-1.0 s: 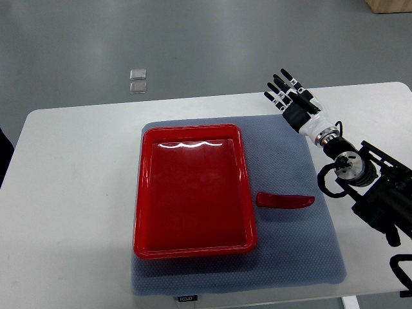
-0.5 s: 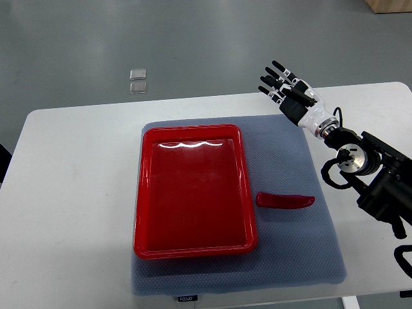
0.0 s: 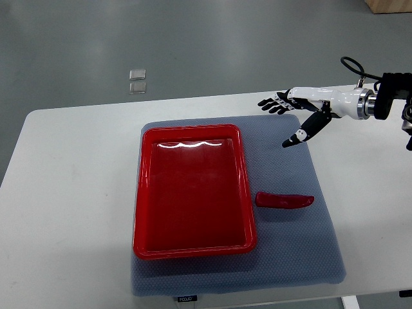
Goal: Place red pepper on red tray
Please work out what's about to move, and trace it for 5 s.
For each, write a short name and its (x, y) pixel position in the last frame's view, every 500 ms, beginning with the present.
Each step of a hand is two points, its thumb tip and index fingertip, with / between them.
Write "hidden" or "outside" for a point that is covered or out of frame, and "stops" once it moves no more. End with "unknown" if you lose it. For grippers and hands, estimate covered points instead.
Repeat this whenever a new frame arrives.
red pepper: (285, 201) (285, 201) (285, 201) (285, 201) (284, 201) (284, 191) (260, 177) (219, 166) (191, 174) (192, 187) (194, 189)
black and white robot hand: (283, 145)/(258, 104) (297, 190)/(268, 149) (289, 203)/(264, 168) (282, 216)/(259, 187) (279, 209)/(264, 194) (279, 195)/(267, 186) (255, 181)/(243, 173) (214, 170)/(203, 163) (185, 179)/(174, 172) (187, 192)/(173, 184) (190, 166)/(167, 129)

